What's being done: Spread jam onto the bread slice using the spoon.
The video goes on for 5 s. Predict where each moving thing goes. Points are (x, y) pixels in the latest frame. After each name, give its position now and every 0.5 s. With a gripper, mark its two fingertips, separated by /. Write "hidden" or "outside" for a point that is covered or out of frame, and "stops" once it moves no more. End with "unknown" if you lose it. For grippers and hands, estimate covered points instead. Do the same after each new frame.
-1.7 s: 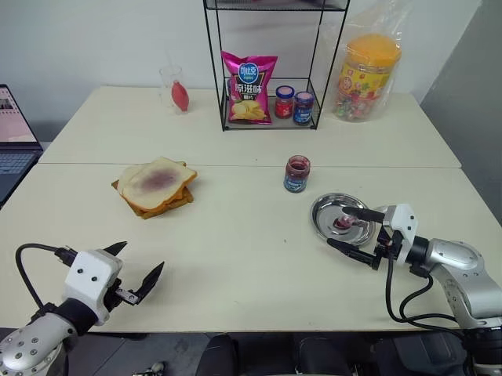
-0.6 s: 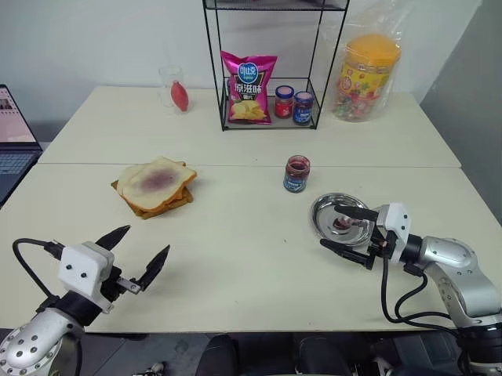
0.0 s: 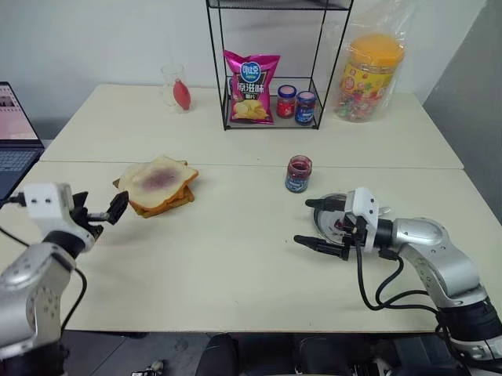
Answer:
white bread slice: (159, 183) (159, 183) (159, 183) (164, 183) (189, 182) (217, 189) (234, 221) (243, 233) stops
left gripper: (89, 192)/(127, 191) (122, 183)/(146, 183) (147, 177)/(161, 179) (160, 182)/(165, 181) (185, 184)/(187, 181) (211, 192)/(213, 189) (229, 222)/(231, 219) (238, 232)/(242, 231) (204, 224)/(224, 230) (174, 195)/(209, 213) (215, 186)/(241, 218)
right gripper: (305, 202)/(293, 237) (295, 196)/(285, 235) (288, 192)/(279, 234) (288, 191)/(278, 233) (290, 193)/(280, 235) (295, 199)/(286, 240) (305, 210)/(298, 252) (307, 216)/(302, 259) (306, 218)/(302, 261) (304, 215)/(299, 260) (364, 204)/(345, 225)

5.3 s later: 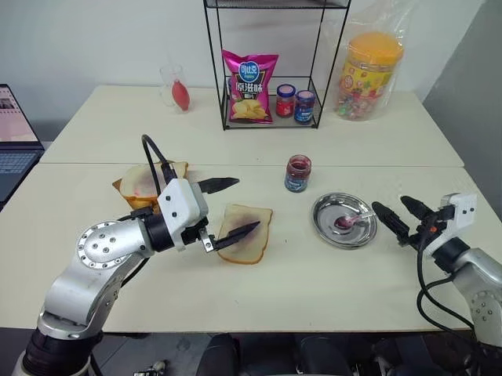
small metal spoon: (359, 216) (359, 216) (359, 216) (358, 216) (357, 213) (353, 182) (316, 129) (301, 142) (297, 156) (298, 161) (304, 154)
left gripper: (240, 180)/(260, 222) (256, 215)/(271, 257) (263, 221)/(275, 264) (262, 222)/(275, 266) (260, 221)/(272, 264) (243, 201)/(262, 237) (227, 179)/(252, 208) (233, 180)/(257, 210) stops
right gripper: (401, 197)/(373, 204) (403, 215)/(377, 211) (372, 200)/(366, 199) (365, 200)/(363, 202) (369, 196)/(367, 199) (362, 161)/(361, 165) (322, 103)/(320, 107) (300, 123)/(298, 127) (291, 141)/(289, 144) (295, 148)/(293, 150) (304, 138)/(303, 141)

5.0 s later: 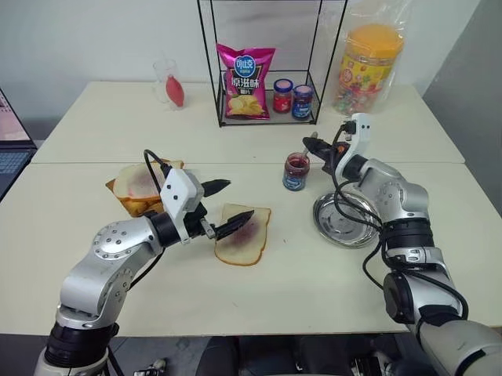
small metal spoon: (304, 154) (307, 150) (308, 149) (308, 149) (310, 147) (312, 143) (315, 147) (302, 158) (278, 175) (253, 199) (238, 206)
left gripper: (231, 182)/(255, 210) (233, 184)/(256, 212) (234, 183)/(258, 212) (235, 183)/(259, 211) (235, 182)/(258, 211) (236, 179)/(259, 209) (238, 175)/(261, 205) (229, 191)/(250, 222) (213, 219)/(232, 252) (199, 244)/(217, 279) (189, 241)/(209, 273)
right gripper: (304, 138)/(303, 141) (309, 133)/(307, 136) (312, 132)/(310, 135) (313, 133)/(311, 136) (317, 129)/(315, 132) (322, 123)/(320, 127) (328, 127)/(326, 130) (313, 136)/(312, 139) (285, 151)/(284, 155) (255, 175)/(253, 179) (234, 185)/(233, 188)

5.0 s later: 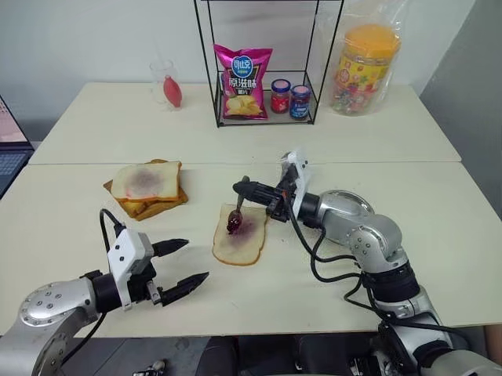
small metal spoon: (238, 206) (237, 211) (244, 200) (243, 208) (246, 216) (243, 209) (247, 211) (248, 211) (254, 204) (257, 211) (260, 216)
left gripper: (189, 241)/(209, 273) (190, 239)/(209, 269) (195, 240)/(214, 271) (196, 243)/(215, 274) (198, 245)/(217, 276) (199, 247)/(218, 278) (199, 250)/(217, 282) (199, 251)/(217, 283) (199, 252)/(216, 284) (195, 252)/(213, 283) (194, 251)/(212, 282)
right gripper: (234, 185)/(233, 188) (227, 197)/(224, 202) (238, 183)/(235, 186) (244, 186)/(243, 189) (250, 194)/(249, 197) (248, 187)/(246, 190) (252, 190)/(250, 193) (253, 191)/(251, 194) (259, 183)/(257, 186) (261, 190)/(260, 193) (264, 195)/(262, 198)

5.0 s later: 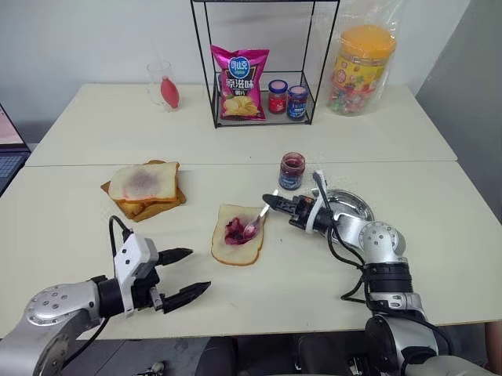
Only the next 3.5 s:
small metal spoon: (260, 216) (271, 191) (342, 178) (366, 193) (369, 202) (368, 207) (367, 211) (365, 215)
left gripper: (194, 251)/(212, 282) (210, 246)/(229, 279) (229, 236)/(245, 274) (238, 226)/(255, 265) (252, 213)/(268, 251) (235, 210)/(253, 246) (199, 208)/(220, 241) (163, 206)/(187, 237)
right gripper: (264, 195)/(262, 198) (277, 167)/(275, 170) (351, 159)/(349, 162) (376, 175)/(374, 178) (379, 185)/(377, 188) (379, 186)/(374, 192) (378, 183)/(369, 195) (378, 181)/(363, 198)

